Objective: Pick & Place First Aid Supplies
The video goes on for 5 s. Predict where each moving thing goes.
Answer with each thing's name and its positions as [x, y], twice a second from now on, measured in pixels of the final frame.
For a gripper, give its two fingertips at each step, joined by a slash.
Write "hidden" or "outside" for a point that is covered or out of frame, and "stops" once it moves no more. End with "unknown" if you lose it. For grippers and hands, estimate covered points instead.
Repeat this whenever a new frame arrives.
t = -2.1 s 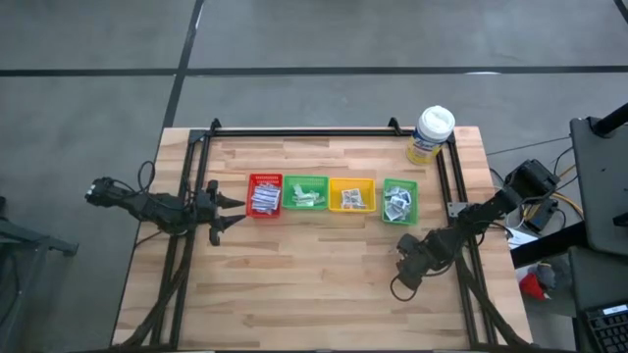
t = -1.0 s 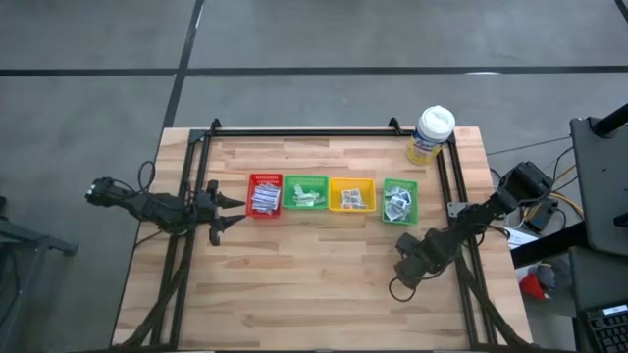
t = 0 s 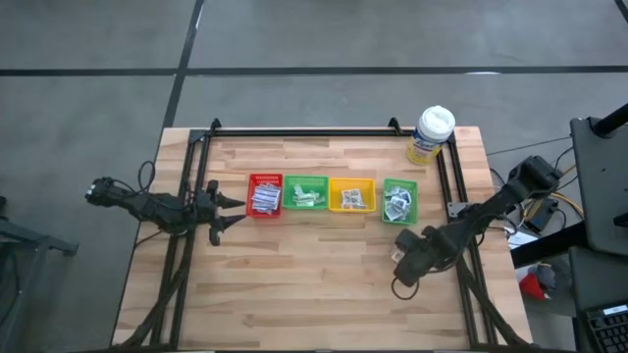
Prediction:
robot's right gripper: [407, 260]/[407, 260] [409, 263]/[409, 263] [398, 273]/[400, 268] [397, 273]/[399, 268] [395, 274]/[396, 270] [395, 274]/[395, 271] [393, 276]/[394, 271] [395, 273]/[396, 269] [395, 271]/[396, 267] [393, 274]/[393, 270] [392, 277]/[394, 266]

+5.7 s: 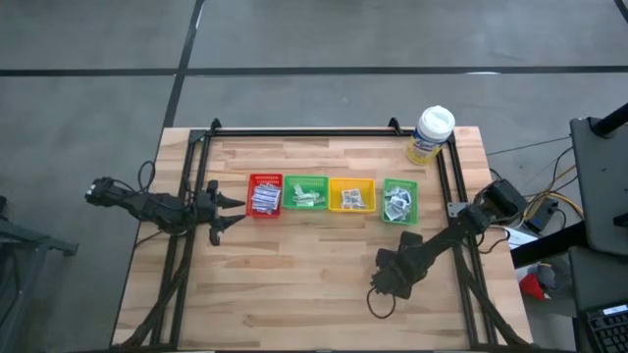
robot's right gripper: [402, 271]/[404, 260] [401, 269]/[402, 262] [400, 265]/[401, 264] [395, 263]/[395, 263] [377, 240]/[377, 240] [361, 206]/[361, 206] [352, 195]/[352, 195] [356, 195]/[356, 194] [358, 198]/[358, 195] [352, 193]/[352, 186] [366, 196]/[366, 191]

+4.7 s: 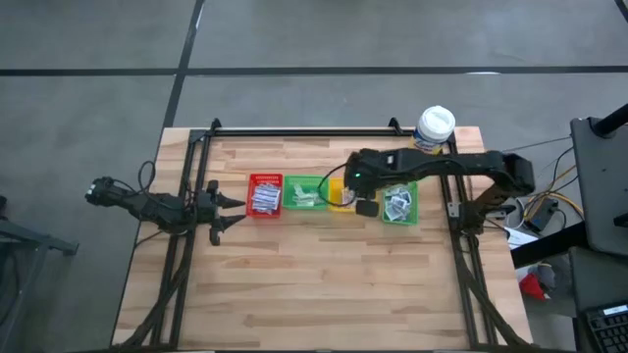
robot's right gripper: [354, 190]/[354, 184] [375, 202]/[376, 198] [389, 214]/[389, 211] [399, 208]/[398, 205] [415, 206]/[414, 202] [412, 205]/[411, 202] [403, 213]/[402, 210] [398, 214]/[398, 211] stops

